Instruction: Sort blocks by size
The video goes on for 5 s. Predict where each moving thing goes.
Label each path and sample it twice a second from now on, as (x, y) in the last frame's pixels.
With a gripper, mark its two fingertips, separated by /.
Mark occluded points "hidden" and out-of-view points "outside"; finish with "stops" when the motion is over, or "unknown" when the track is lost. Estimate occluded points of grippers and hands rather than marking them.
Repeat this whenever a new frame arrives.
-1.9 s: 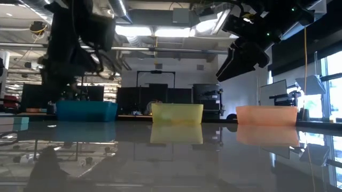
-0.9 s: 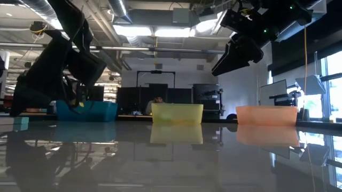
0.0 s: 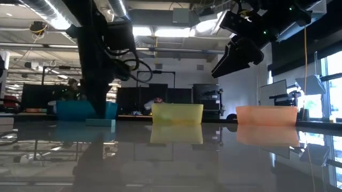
teal block: (100, 123) (100, 123) (100, 123) (100, 123) (110, 114) (134, 93) (158, 71) (163, 84) (163, 107) (163, 120) (163, 120)
robot's left gripper: (102, 118)/(102, 118) (111, 101)/(111, 101) (110, 104)/(108, 104) (103, 117)/(98, 119) (103, 125)/(99, 127) (139, 97)/(139, 98) (162, 66)/(166, 66) (162, 91)/(167, 90) (161, 87)/(168, 87) (150, 55)/(154, 52) (83, 89)/(86, 87)

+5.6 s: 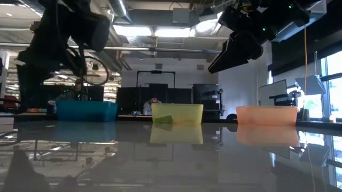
brown block: (4, 121) (4, 121) (3, 121) (3, 121) (5, 121) (6, 122) (36, 122) (83, 124) (98, 124) stops
robot's left gripper: (25, 99)/(22, 102) outside outside (25, 124)/(25, 124) (13, 101)/(12, 101) outside (34, 119)/(34, 119) (91, 122)/(91, 122) (115, 84)/(115, 84) (113, 91)/(113, 91) (102, 104)/(97, 107)

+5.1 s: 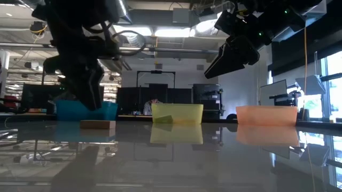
brown block: (98, 124) (98, 124) (98, 124) (110, 118) (136, 102) (163, 85) (167, 98) hidden hidden hidden hidden
robot's left gripper: (99, 108)/(94, 111) (101, 122)/(95, 123) (99, 128)/(93, 130) (109, 121)/(107, 121) (156, 77)/(160, 75) (162, 85)/(167, 85) (164, 96)/(170, 96) (165, 83)/(172, 83) (150, 66)/(155, 64) (104, 63)/(105, 59) (36, 62)/(29, 56)
robot's right gripper: (206, 77)/(205, 75) (206, 77)/(205, 75) (206, 77)/(205, 75) (206, 77)/(205, 74) (200, 70)/(201, 68) (195, 61)/(196, 60) (196, 63)/(196, 61) stops

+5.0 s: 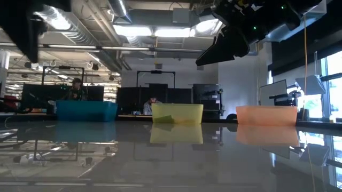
yellow-orange block: hidden hidden hidden hidden hidden hidden hidden hidden (64, 89) (121, 62) (159, 11)
robot's left gripper: (36, 62)/(29, 56) outside outside outside outside outside outside (5, 105)/outside (68, 101)/(66, 100) (128, 66)/(128, 63) (164, 18)/(166, 12)
robot's right gripper: (196, 64)/(197, 62) (196, 64)/(197, 62) (196, 63)/(196, 62) (196, 63)/(195, 61) (196, 62)/(195, 61) (196, 62)/(195, 61) (196, 63)/(196, 62) (197, 64)/(197, 64) (201, 70)/(201, 70) (196, 58)/(195, 62) (176, 37)/(174, 46)

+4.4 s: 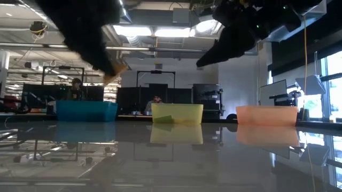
yellow-orange block: (113, 72) (152, 21) (167, 10) (169, 10) (171, 10) stops
robot's left gripper: (115, 78)/(115, 76) (161, 25)/(162, 20) (173, 13)/(176, 7) (175, 9)/(177, 1) (177, 5)/outside (176, 8)/(178, 0) stops
robot's right gripper: (198, 63)/(197, 65) (179, 41)/(178, 49) (168, 20)/(167, 34) (168, 11)/(166, 25) (164, 8)/(162, 19) (162, 11)/(160, 19) (162, 11)/(160, 19) (162, 12)/(160, 19) (161, 13)/(160, 20) stops

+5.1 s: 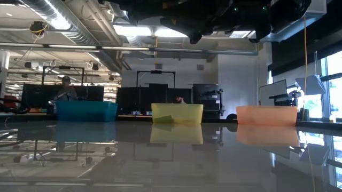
yellow-orange block: (172, 12) (172, 13) (172, 13) (176, 10) (193, 11) (214, 39) (234, 67) (251, 92) (253, 104) hidden hidden
robot's left gripper: (176, 10)/outside (175, 14)/(178, 3) (175, 12)/(178, 2) outside (147, 27)/(148, 18) (135, 53)/(138, 47) (135, 53)/(138, 46) (135, 53)/(138, 47) (135, 53)/(138, 47) (136, 53)/(138, 47) (131, 45)/(131, 39)
robot's right gripper: (162, 16)/(160, 23) (163, 16)/(162, 22) (163, 17)/(162, 24) (163, 19)/(162, 25) (192, 16)/(192, 20) (230, 51)/(233, 50) (247, 78)/(251, 76) (256, 106)/(260, 104) (257, 112)/(261, 110) (252, 95)/(260, 94) (231, 49)/(232, 55)

